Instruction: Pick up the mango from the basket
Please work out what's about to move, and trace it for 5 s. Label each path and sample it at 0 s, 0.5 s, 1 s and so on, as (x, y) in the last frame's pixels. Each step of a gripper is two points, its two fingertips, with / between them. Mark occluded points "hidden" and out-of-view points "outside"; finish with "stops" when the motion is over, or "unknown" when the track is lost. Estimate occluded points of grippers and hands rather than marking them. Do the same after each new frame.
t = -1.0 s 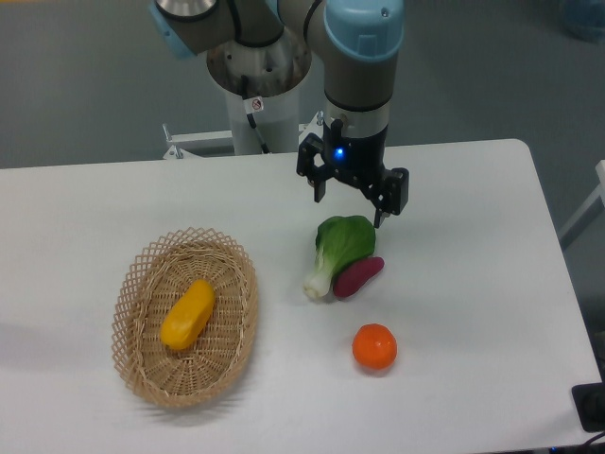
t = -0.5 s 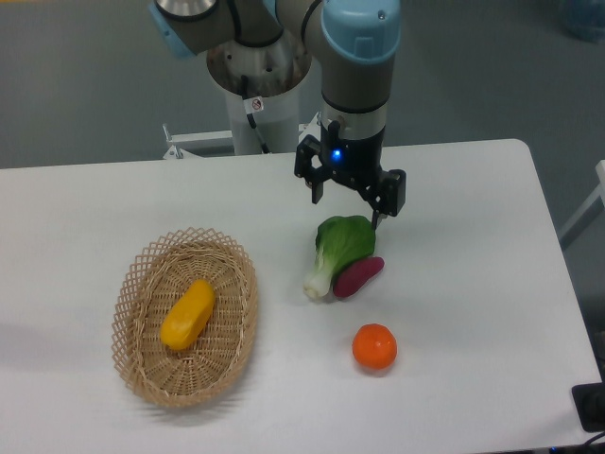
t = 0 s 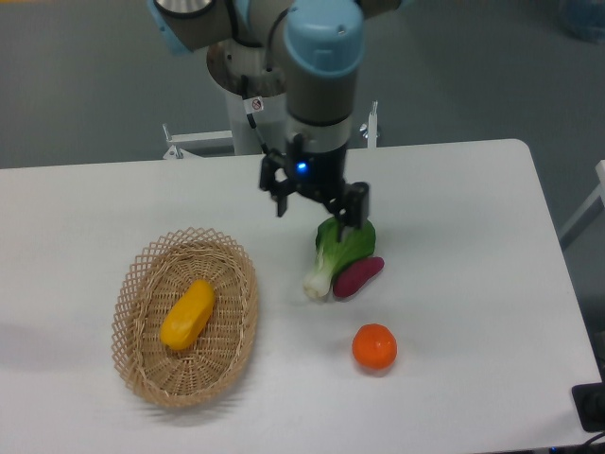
yellow mango: (188, 314) (188, 314) (188, 314) (188, 314) (188, 314) (194, 314) (202, 313) (211, 312) (270, 290) (355, 256) (416, 227)
gripper: (339, 236)/(284, 214) (278, 260)/(224, 239) (244, 297)/(192, 280) (216, 317)/(167, 299) (209, 328)/(163, 309) (204, 333)/(159, 313) (196, 331)/(170, 321) (199, 333)/(173, 323) (275, 312)/(246, 303) (367, 270)/(337, 260) (432, 235)/(402, 223)

